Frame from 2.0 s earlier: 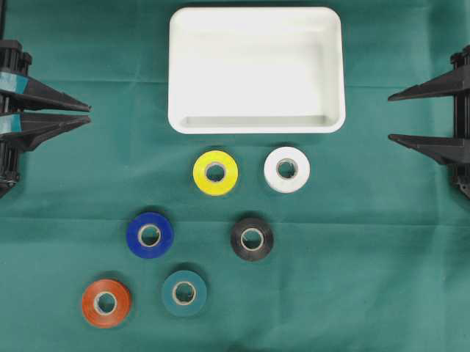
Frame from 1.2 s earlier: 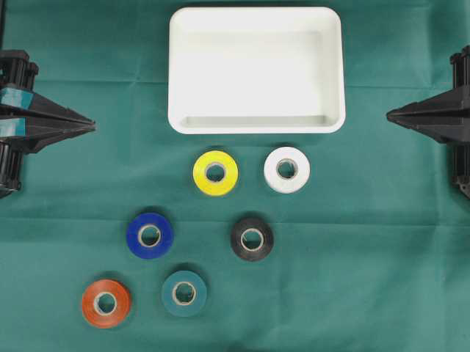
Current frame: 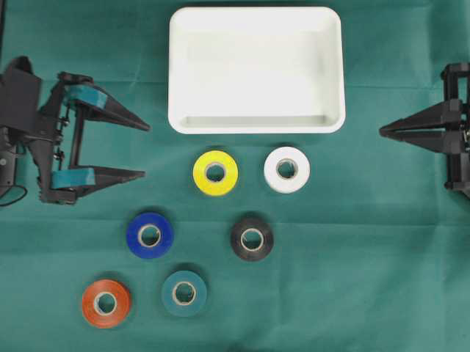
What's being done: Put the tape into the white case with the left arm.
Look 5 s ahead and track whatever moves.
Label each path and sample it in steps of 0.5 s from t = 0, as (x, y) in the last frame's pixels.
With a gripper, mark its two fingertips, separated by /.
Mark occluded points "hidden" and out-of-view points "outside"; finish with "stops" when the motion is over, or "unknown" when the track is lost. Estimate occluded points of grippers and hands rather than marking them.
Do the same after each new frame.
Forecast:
yellow tape roll: (215, 173) (215, 173) (215, 173) (215, 173) (215, 173) (215, 173) (215, 173) (215, 173) (215, 174) (215, 176) (216, 184)
left gripper: (150, 128)/(145, 174) (178, 145)/(173, 189) (191, 159)/(186, 202) (186, 160)/(181, 202) (182, 160)/(176, 202) (191, 161)/(186, 206) (205, 161)/(199, 210) (218, 162)/(212, 215) (223, 159)/(217, 207) (224, 158)/(219, 199) (222, 164)/(216, 207)
right gripper: (379, 130)/(379, 133) (384, 143)/(384, 146) (391, 145)/(391, 148) stops

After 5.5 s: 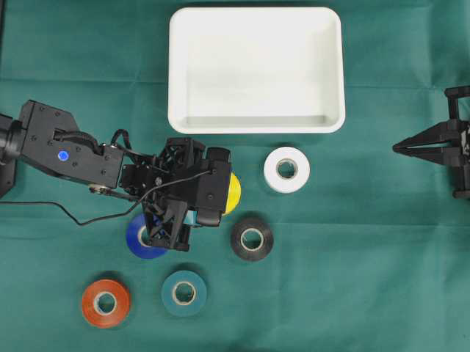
yellow tape roll: (217, 192) (237, 147) (268, 90) (295, 62) (300, 58) (299, 65) stops
left gripper: (220, 171)/(213, 215) (241, 125)/(235, 169) (272, 69)/(270, 112) (300, 41)/(303, 82) (304, 35)/(309, 78) (301, 40)/(307, 98) (292, 81)/(288, 143) (271, 115)/(265, 175) (235, 123)/(230, 179) (200, 135)/(194, 184) (181, 140)/(176, 184)

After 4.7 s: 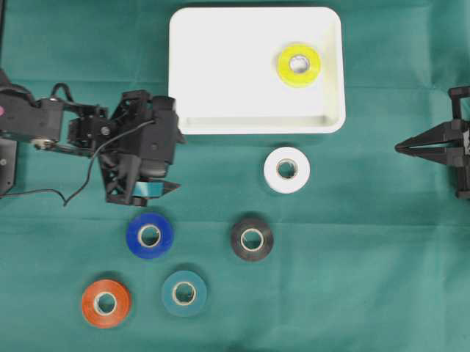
left gripper: (187, 141)/(181, 186) (178, 140)/(173, 183) (197, 146)/(193, 189) (217, 151)/(212, 194) (237, 155)/(231, 200) (257, 154)/(251, 203) (278, 153)/(270, 207) (290, 153)/(283, 204) (293, 152)/(287, 194) (293, 151)/(287, 194) (296, 134)/(291, 178)

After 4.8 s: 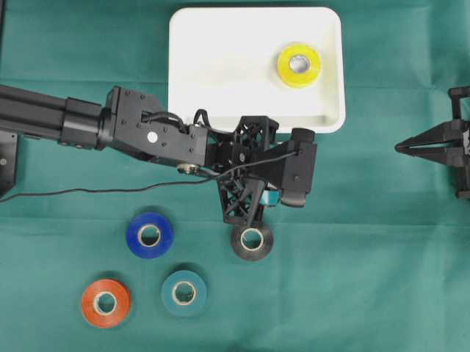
yellow tape roll: (299, 65) (299, 65) (299, 64) (298, 62) (299, 56) stops
left gripper: (293, 150)/(287, 194) (300, 110)/(297, 154) (304, 88)/(303, 131) (306, 79)/(306, 121) (307, 78)/(308, 135) (308, 91)/(306, 152) (275, 104)/(271, 158) (240, 116)/(236, 164) (205, 128)/(200, 170) (187, 128)/(182, 169) (193, 134)/(187, 176)

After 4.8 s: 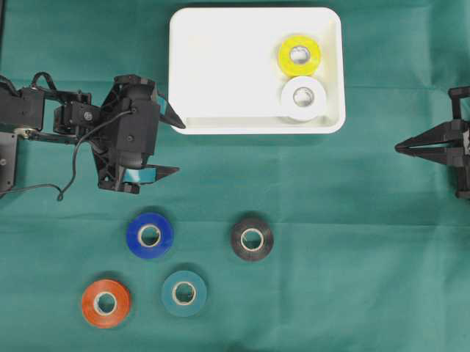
black tape roll: (252, 239) (252, 239) (252, 239) (252, 239) (252, 239) (252, 239) (254, 236) (253, 233) (253, 222) (255, 157) (255, 91)
left gripper: (185, 128)/(180, 169) (206, 145)/(199, 186) (231, 172)/(220, 212) (250, 184)/(234, 234) (264, 193)/(245, 247) (269, 196)/(250, 250) (267, 204)/(253, 243) (264, 208)/(253, 236) (261, 195)/(253, 224) (258, 127)/(254, 156) (252, 59)/(252, 88)

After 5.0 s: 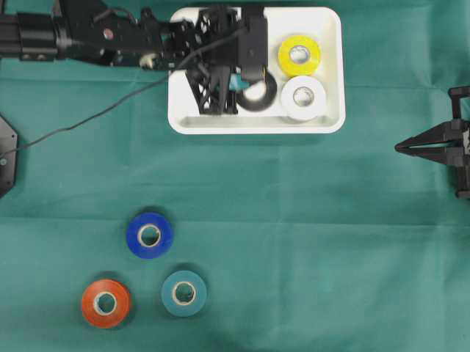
black tape roll: (255, 90) (248, 57) (250, 57) stops
left gripper: (252, 59)/(252, 87) (242, 26)/(246, 54) (242, 19)/(250, 58) (233, 25)/(242, 72) (209, 54)/(214, 99) (185, 83)/(186, 127) (168, 110)/(165, 154) (160, 136)/(154, 179) (153, 161)/(143, 203) (150, 173)/(138, 215) (155, 184)/(138, 231)

